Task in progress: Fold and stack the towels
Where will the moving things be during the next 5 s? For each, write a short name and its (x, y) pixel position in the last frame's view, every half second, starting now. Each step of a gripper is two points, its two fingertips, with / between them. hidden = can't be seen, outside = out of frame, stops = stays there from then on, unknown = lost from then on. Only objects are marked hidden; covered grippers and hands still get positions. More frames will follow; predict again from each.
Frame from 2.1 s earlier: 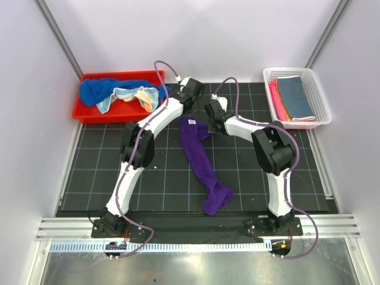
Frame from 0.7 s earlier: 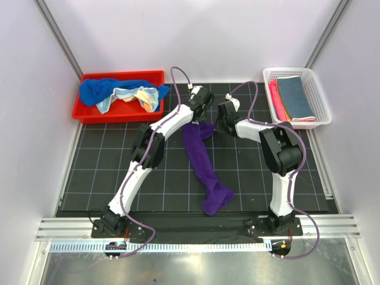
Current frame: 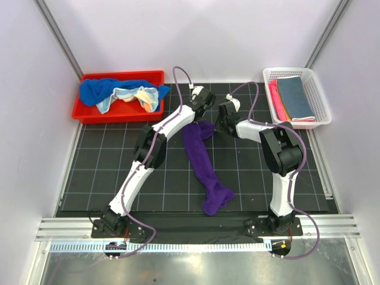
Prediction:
purple towel: (204, 166) (204, 162) (205, 154) (207, 141) (210, 130) (212, 126) (217, 129) (208, 140) (202, 146) (201, 137) (200, 130)
robot's left gripper: (195, 119)/(198, 119) (190, 115)/(190, 115) (180, 105)/(180, 105) (176, 102)/(176, 102) (168, 90)/(168, 90) (163, 89)/(163, 89) (152, 96)/(152, 96) (166, 70)/(166, 70) (180, 93)/(180, 93) (174, 79)/(174, 79) (174, 73)/(174, 73)
robot's right gripper: (217, 128)/(218, 128) (221, 126)/(221, 126) (229, 119)/(229, 119) (241, 91)/(241, 91) (253, 85)/(253, 85) (269, 79)/(270, 79) (291, 88)/(291, 88) (252, 68)/(253, 68) (230, 98)/(230, 98) (228, 80)/(229, 81) (228, 78)/(229, 78)

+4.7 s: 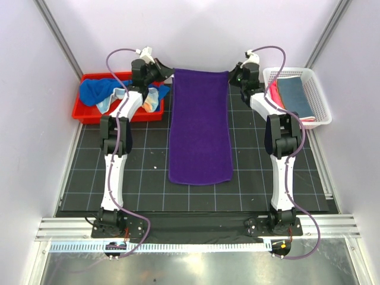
purple towel: (200, 128) (200, 132) (200, 137) (200, 143) (201, 146) (201, 146) (201, 146) (201, 146) (201, 146) (201, 132) (200, 138)
robot's left gripper: (174, 71)/(174, 71) (174, 83)/(175, 83) (174, 91)/(175, 91) (175, 111)/(180, 109) (179, 132)/(182, 130) (183, 133)/(186, 130) (186, 136)/(189, 134) (188, 132)/(188, 132) (178, 116)/(178, 116) (166, 85)/(166, 85) (168, 99)/(168, 99)
robot's right gripper: (228, 75)/(229, 75) (228, 87)/(229, 87) (229, 94)/(229, 94) (233, 111)/(234, 112) (239, 117)/(240, 117) (240, 107)/(240, 107) (240, 106)/(240, 106) (239, 106)/(239, 106) (239, 104)/(239, 104) (236, 79)/(237, 79) (232, 95)/(233, 95)

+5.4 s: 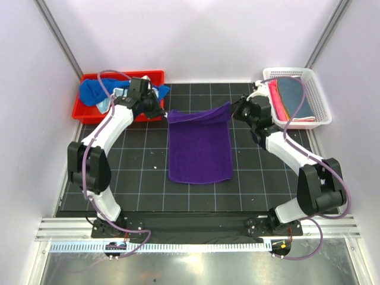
purple towel: (200, 146) (200, 151) (199, 152) (200, 153) stops
robot's left gripper: (165, 113)/(165, 113) (165, 128)/(165, 128) (166, 136)/(166, 136) (166, 137)/(166, 137) (166, 142)/(166, 142) (165, 143)/(165, 143) (167, 155)/(167, 155) (168, 161)/(168, 161) (168, 161)/(168, 161) (166, 170)/(167, 170) (165, 170)/(168, 169)
robot's right gripper: (229, 106)/(230, 106) (229, 122)/(229, 122) (230, 130)/(230, 130) (233, 132)/(233, 132) (234, 138)/(234, 138) (234, 140)/(235, 140) (234, 150)/(234, 150) (233, 162)/(234, 162) (234, 160)/(235, 160) (232, 167)/(234, 168) (233, 166)/(239, 167)

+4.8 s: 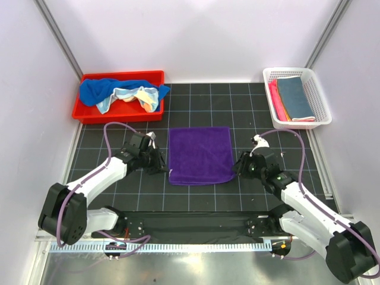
purple towel: (201, 156) (201, 156) (201, 156) (201, 156) (201, 156) (201, 156) (201, 156) (201, 156) (201, 156) (201, 152) (203, 145)
robot's left gripper: (165, 171)/(168, 170) (168, 156)/(172, 155) (173, 133)/(176, 133) (166, 136)/(171, 136) (167, 135)/(171, 135) (167, 129)/(173, 129) (167, 130)/(173, 129) (167, 132)/(173, 131) (170, 129)/(173, 129) (173, 128)/(173, 128) (173, 115)/(173, 115)
robot's right gripper: (232, 168)/(237, 169) (232, 160)/(239, 161) (226, 133)/(232, 135) (224, 127)/(230, 129) (226, 130)/(232, 131) (228, 127)/(234, 128) (228, 126)/(234, 127) (225, 128)/(232, 129) (226, 128)/(229, 129) (228, 127)/(229, 128) (229, 111)/(230, 111)

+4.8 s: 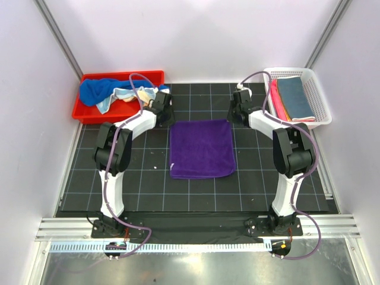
purple towel: (202, 149) (204, 139) (205, 133) (205, 132) (205, 136) (205, 141) (205, 144) stops
robot's left gripper: (173, 122)/(173, 122) (174, 111)/(174, 111) (173, 108)/(173, 108) (173, 106)/(173, 106) (173, 120)/(173, 120) (175, 137)/(175, 137) (175, 139)/(175, 139) (174, 147)/(176, 146) (173, 141)/(175, 141) (178, 151)/(178, 151) (177, 156)/(179, 155)
robot's right gripper: (229, 119)/(230, 119) (231, 107)/(232, 108) (233, 104)/(234, 104) (234, 102)/(235, 102) (236, 118)/(237, 119) (237, 131)/(238, 131) (237, 140)/(238, 140) (236, 144)/(239, 145) (237, 140)/(241, 142) (229, 150)/(233, 151) (232, 155)/(238, 156)

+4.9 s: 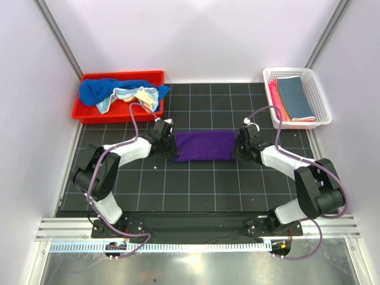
purple towel: (205, 145) (205, 145) (205, 145) (205, 145) (205, 145) (205, 145) (205, 145) (205, 145) (206, 144) (205, 141) (205, 138)
robot's left gripper: (177, 156)/(178, 155) (170, 158)/(176, 156) (173, 160)/(178, 159) (173, 159)/(179, 157) (174, 160)/(179, 158) (174, 159)/(180, 157) (173, 158)/(179, 156) (177, 155)/(177, 155) (179, 143)/(179, 143) (176, 114)/(176, 114) (175, 110)/(175, 110)
robot's right gripper: (232, 155)/(237, 156) (234, 153)/(241, 155) (234, 156)/(241, 158) (234, 156)/(241, 158) (232, 155)/(239, 157) (231, 156)/(239, 159) (231, 156)/(238, 158) (234, 157)/(236, 157) (234, 146)/(235, 147) (231, 120)/(232, 121) (230, 111)/(231, 112)

